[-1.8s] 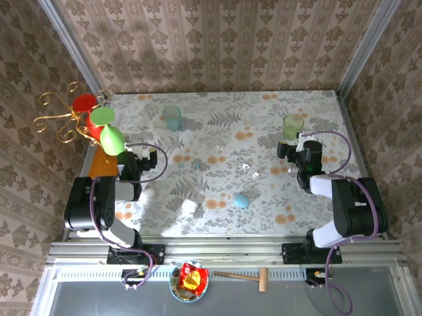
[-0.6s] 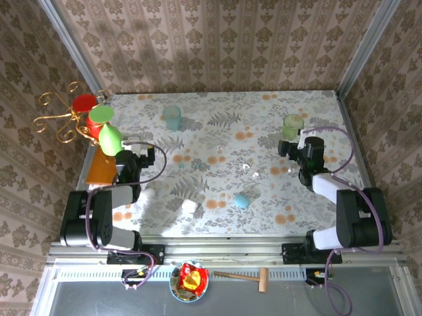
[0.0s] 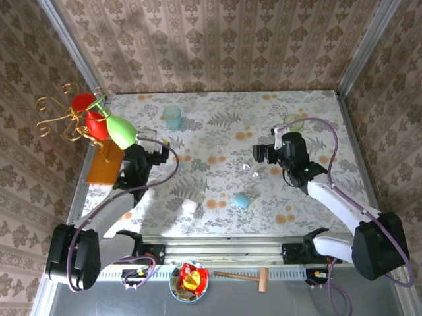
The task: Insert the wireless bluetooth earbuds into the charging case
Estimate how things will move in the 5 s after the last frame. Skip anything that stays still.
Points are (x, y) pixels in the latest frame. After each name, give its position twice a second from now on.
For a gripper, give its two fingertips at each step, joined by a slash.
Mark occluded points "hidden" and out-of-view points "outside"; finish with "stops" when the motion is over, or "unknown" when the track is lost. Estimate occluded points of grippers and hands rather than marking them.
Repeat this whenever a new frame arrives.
blue earbud charging case: (241, 201) (241, 201) (241, 201) (241, 201) (241, 201) (241, 200) (239, 190) (235, 172) (226, 167) stops
robot's left gripper: (138, 137)/(163, 141) (145, 142)/(169, 145) (146, 149)/(169, 148) (155, 149)/(177, 150) (159, 150)/(180, 153) (159, 152)/(180, 154) (167, 152)/(188, 157) (202, 151)/(211, 170) (220, 159)/(220, 178) (222, 160)/(221, 175) (222, 162)/(220, 176)
robot's right gripper: (257, 145)/(280, 141) (244, 159)/(266, 152) (244, 161)/(265, 155) (240, 184)/(261, 175) (236, 205)/(250, 196) (240, 207)/(248, 201) (238, 198)/(245, 194) (237, 177)/(242, 172) (228, 174)/(231, 167) (225, 173)/(227, 167) (224, 173)/(226, 166)

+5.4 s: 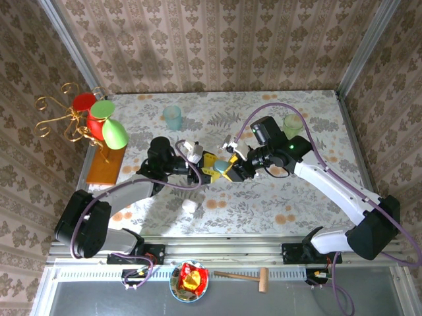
blue earbud charging case: (223, 167) (223, 167) (223, 165) (223, 164) (223, 163) (223, 162) (225, 158) (225, 156) stops
robot's left gripper: (221, 164)/(220, 174) (222, 166)/(221, 174) (221, 165)/(221, 173) (221, 164)/(221, 172) (221, 164)/(220, 171) (221, 164)/(220, 171) (220, 156)/(220, 170) stops
robot's right gripper: (225, 174)/(227, 168) (225, 175)/(227, 169) (225, 174)/(231, 161) (228, 163)/(236, 151) (229, 159)/(236, 148) (230, 157)/(230, 156) (234, 151)/(234, 150) (232, 152)/(233, 151) (230, 151)/(230, 151) stops

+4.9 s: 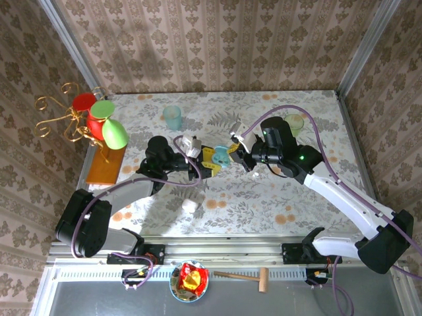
blue earbud charging case: (222, 157) (222, 156) (222, 156) (221, 155) (220, 152) (208, 141) (204, 140) (199, 139) stops
robot's left gripper: (220, 157)/(220, 167) (220, 158)/(220, 166) (220, 157)/(220, 165) (220, 158)/(220, 165) (217, 154)/(218, 162) (206, 144)/(207, 150) (198, 140)/(201, 147) stops
robot's right gripper: (228, 151)/(229, 151) (228, 151)/(229, 150) (225, 156)/(230, 147) (227, 153)/(229, 149) (227, 156)/(236, 141) (244, 139)/(257, 131) (221, 152)/(232, 153) (198, 158)/(205, 158) (196, 165)/(201, 165) (196, 165)/(199, 165) (209, 169)/(212, 169)

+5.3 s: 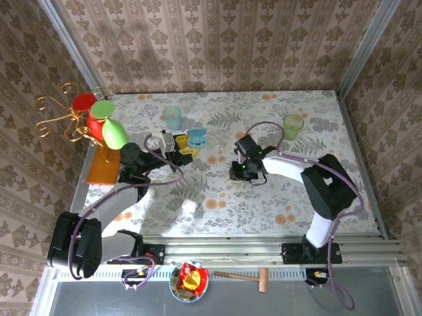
robot's right gripper: (232, 177)/(235, 177) (237, 187)/(246, 188) (231, 191)/(239, 192) (228, 184)/(237, 185) (223, 182)/(231, 182) (229, 191)/(238, 191) (230, 183)/(238, 183) (229, 186)/(235, 187) (230, 187)/(234, 187) (229, 189)/(233, 189) (233, 188)/(235, 188)

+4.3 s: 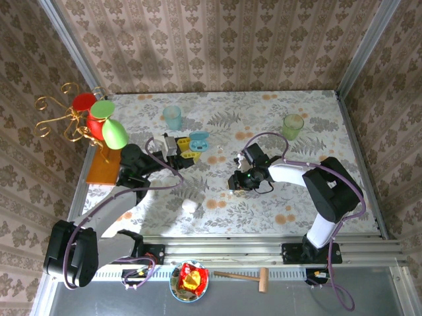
blue earbud: (233, 191) hidden hidden hidden hidden hidden hidden hidden hidden hidden (205, 144)
robot's right gripper: (229, 187)/(234, 188) (230, 189)/(233, 189) (244, 175)/(247, 175) (262, 167)/(266, 167) (250, 157)/(253, 156) (221, 147)/(224, 145) (205, 142)/(207, 140) (208, 140)/(211, 138) (208, 143)/(211, 140) (206, 146)/(212, 140) (212, 143)/(223, 135)

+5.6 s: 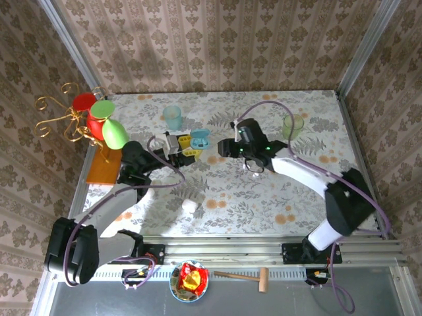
blue earbud charging case: (200, 140) (200, 141) (201, 141) (201, 141) (201, 141) (200, 139) (202, 135) (205, 131) (207, 129) stops
blue earbud: (203, 144) (204, 145) (205, 145) (205, 145) (205, 145) (204, 143) (206, 139) (208, 136) hidden hidden hidden
robot's left gripper: (198, 141)/(201, 149) (198, 141)/(201, 149) (199, 142)/(202, 150) (199, 142)/(202, 150) (199, 142)/(202, 150) (199, 141)/(202, 149) (195, 134)/(200, 141) (202, 133)/(208, 139) (205, 132)/(210, 138) stops
robot's right gripper: (220, 147)/(231, 146) (184, 158)/(191, 157) (175, 164)/(181, 163) (176, 167)/(182, 165) (177, 170)/(181, 169) (182, 170)/(184, 169) (211, 154)/(213, 153) (234, 136)/(237, 136) (213, 127)/(216, 127) (204, 129)/(207, 129) (203, 128)/(205, 127)

